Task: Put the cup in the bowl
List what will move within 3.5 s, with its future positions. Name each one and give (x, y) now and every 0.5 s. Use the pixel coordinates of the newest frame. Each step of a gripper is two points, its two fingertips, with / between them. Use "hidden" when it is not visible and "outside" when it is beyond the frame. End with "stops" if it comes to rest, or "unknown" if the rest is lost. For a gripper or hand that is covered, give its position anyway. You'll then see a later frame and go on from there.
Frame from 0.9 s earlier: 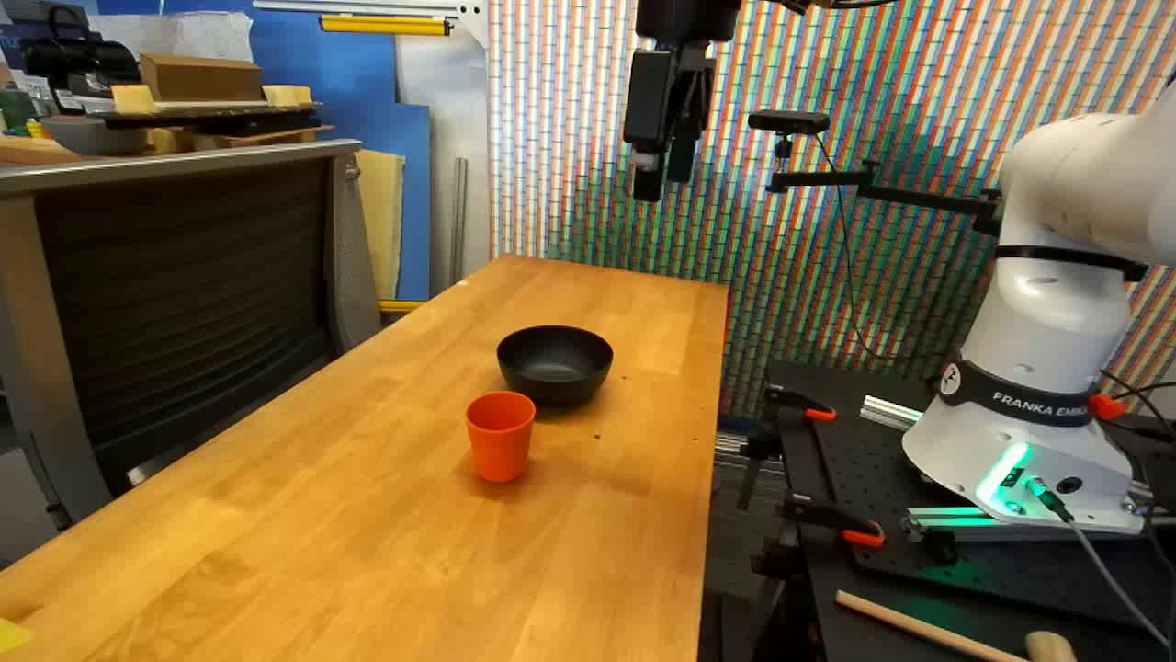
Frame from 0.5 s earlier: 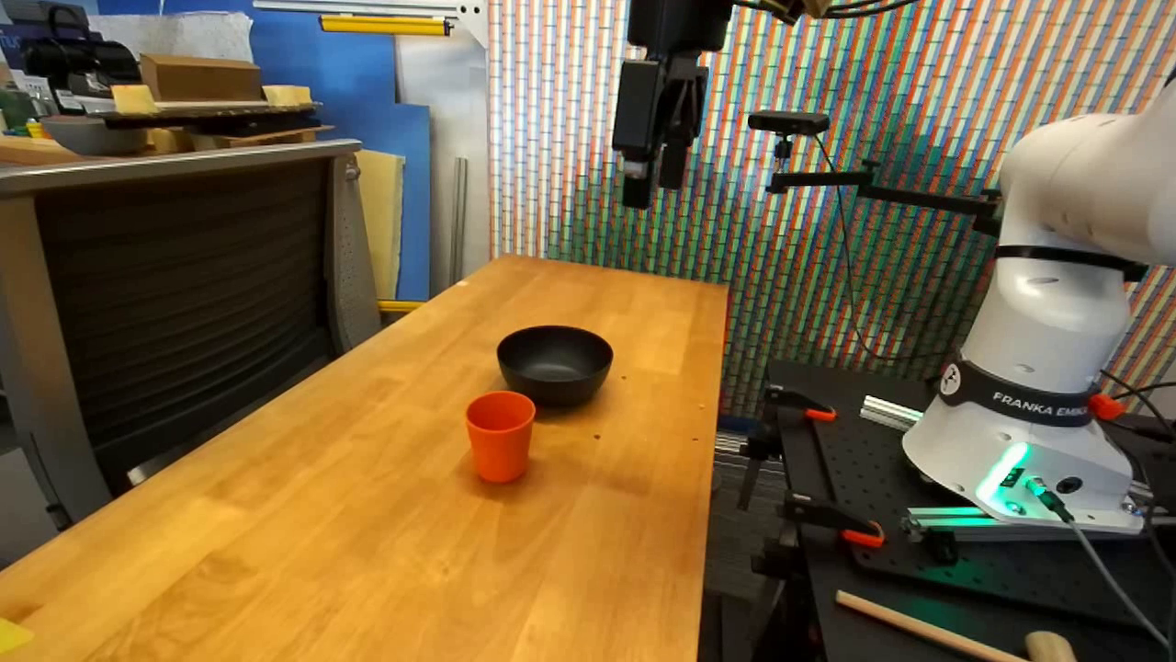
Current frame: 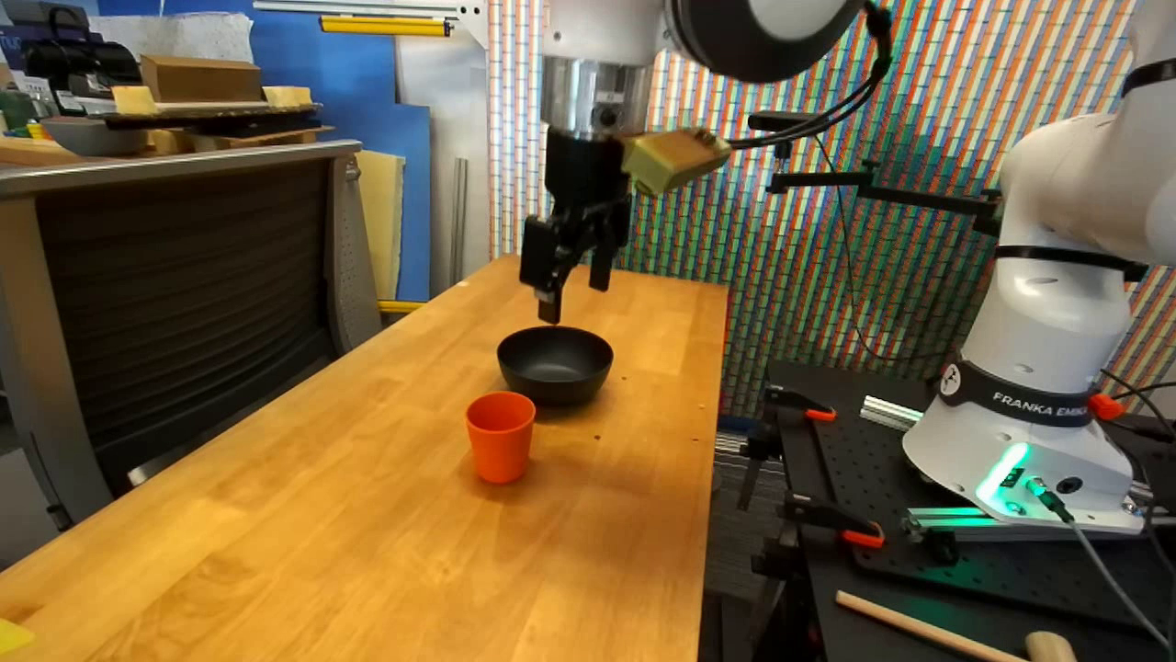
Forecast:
orange plastic cup: (500, 436) (500, 436) (493, 432) (476, 432) (480, 342) (520, 344) (541, 349) (534, 358)
gripper: (595, 289)/(550, 320) (539, 357)/(494, 396) (512, 403)/(492, 420) (502, 416)/(497, 420) (505, 325)/(500, 329) (557, 291)/(552, 294) (561, 345)/(555, 348) (554, 346)/(526, 359)

